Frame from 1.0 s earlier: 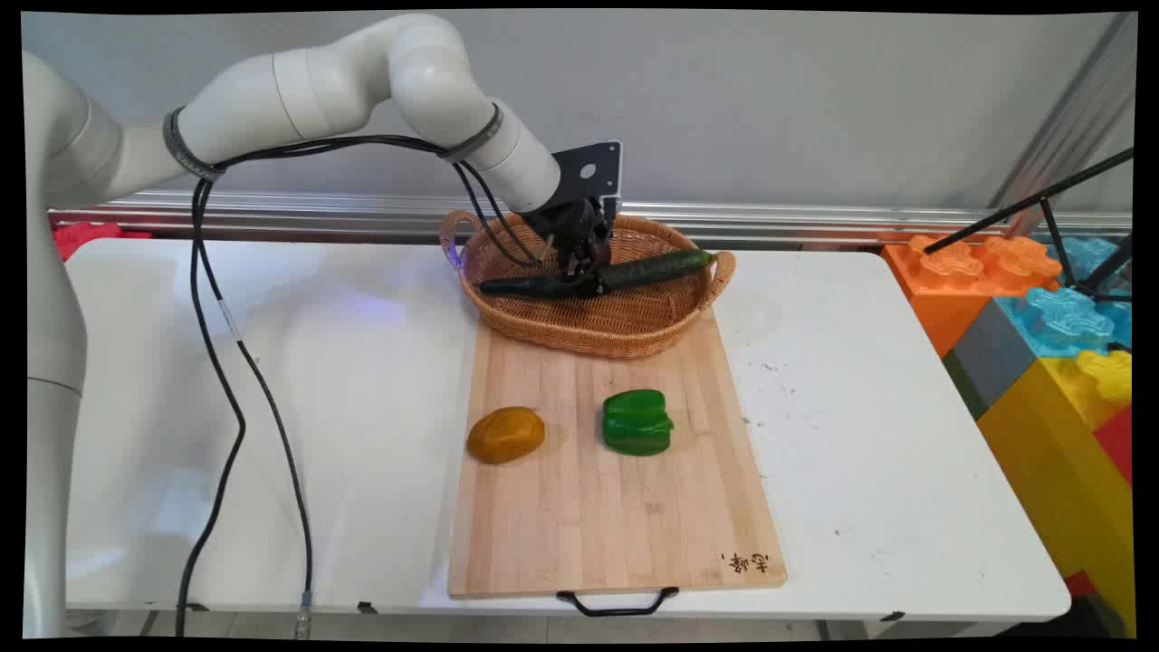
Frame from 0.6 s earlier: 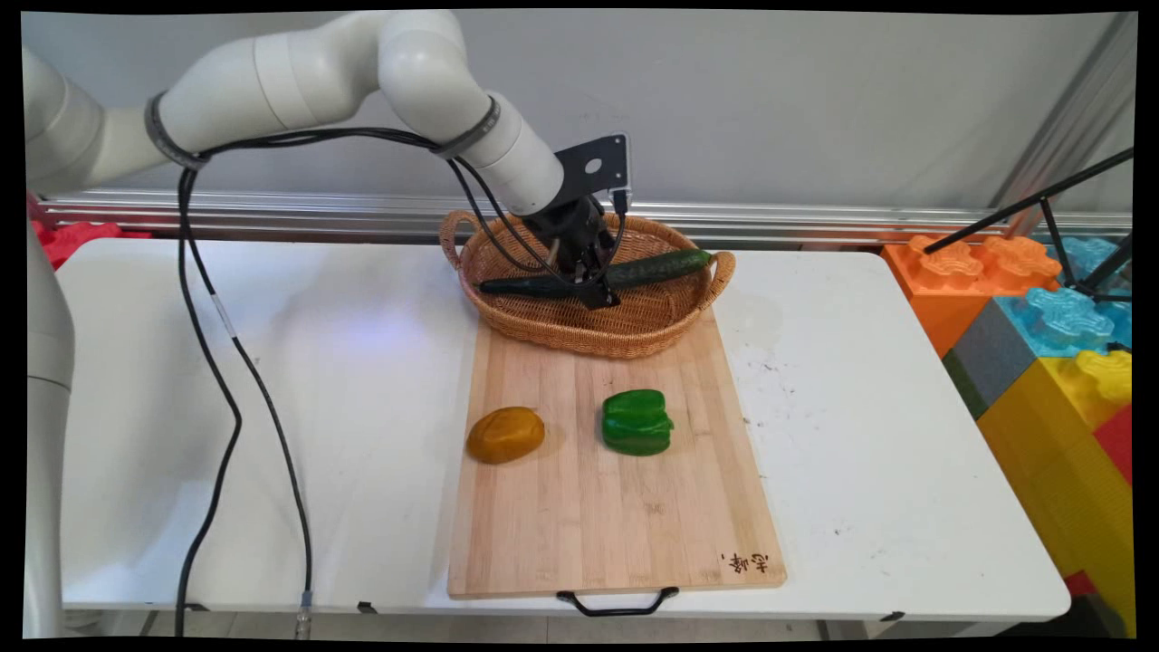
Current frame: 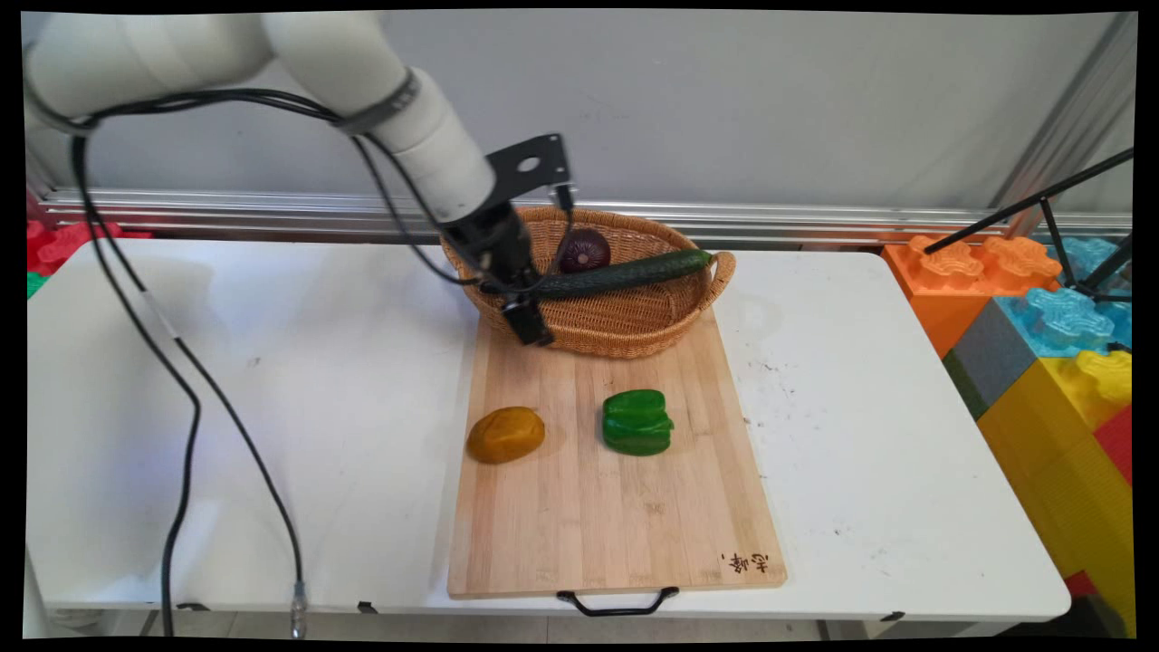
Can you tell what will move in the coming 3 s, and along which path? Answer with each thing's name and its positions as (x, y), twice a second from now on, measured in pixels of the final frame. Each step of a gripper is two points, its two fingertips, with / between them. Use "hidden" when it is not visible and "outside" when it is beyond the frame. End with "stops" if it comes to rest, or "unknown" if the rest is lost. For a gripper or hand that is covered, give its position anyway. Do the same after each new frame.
yellow-orange mango: (505, 435) (505, 435) (505, 435) (505, 435) (532, 395) (572, 336) (612, 277)
black robot gripper: (538, 342)/(536, 315) (498, 389)/(497, 358) (502, 436)/(502, 400) (514, 447)/(511, 411) (545, 410)/(539, 376) (585, 348)/(577, 317) (625, 286)/(614, 259)

